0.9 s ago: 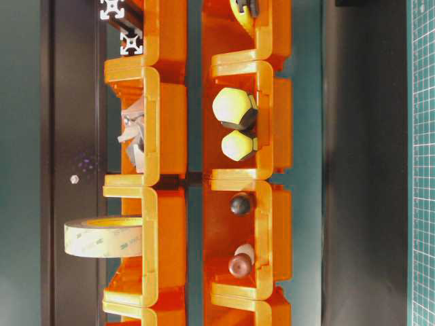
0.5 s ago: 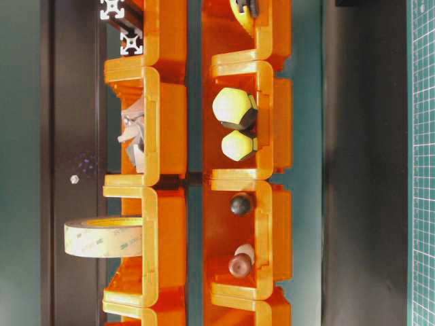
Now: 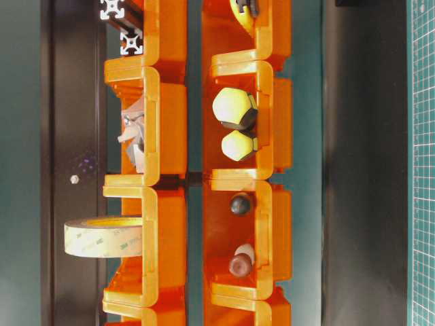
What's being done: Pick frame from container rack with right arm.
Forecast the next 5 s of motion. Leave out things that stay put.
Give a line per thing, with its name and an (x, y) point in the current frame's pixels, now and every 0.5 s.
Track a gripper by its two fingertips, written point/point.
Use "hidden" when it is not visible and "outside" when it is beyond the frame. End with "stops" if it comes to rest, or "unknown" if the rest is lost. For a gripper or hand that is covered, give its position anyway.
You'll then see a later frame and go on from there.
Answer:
black aluminium extrusion frame: (128, 18) (128, 18) (128, 18) (128, 18) (128, 18) (128, 18) (128, 18) (128, 19) (107, 34) (50, 70) (88, 47)
gripper: outside outside outside outside outside (58, 10)/(129, 4) (82, 24)/(148, 21) (97, 22)/(140, 21) (105, 20)/(135, 20) outside outside

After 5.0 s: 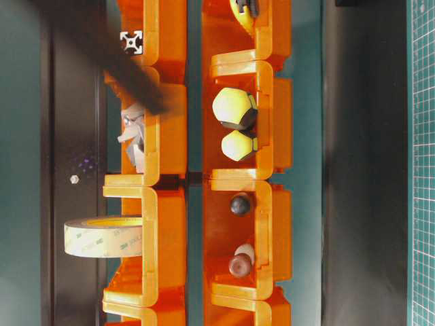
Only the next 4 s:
gripper: outside outside outside (233, 151)/(254, 137) (231, 169)/(253, 155) (246, 163)/(269, 149) (299, 152)/(319, 139) (271, 125)/(291, 111) (255, 109)/(275, 95)

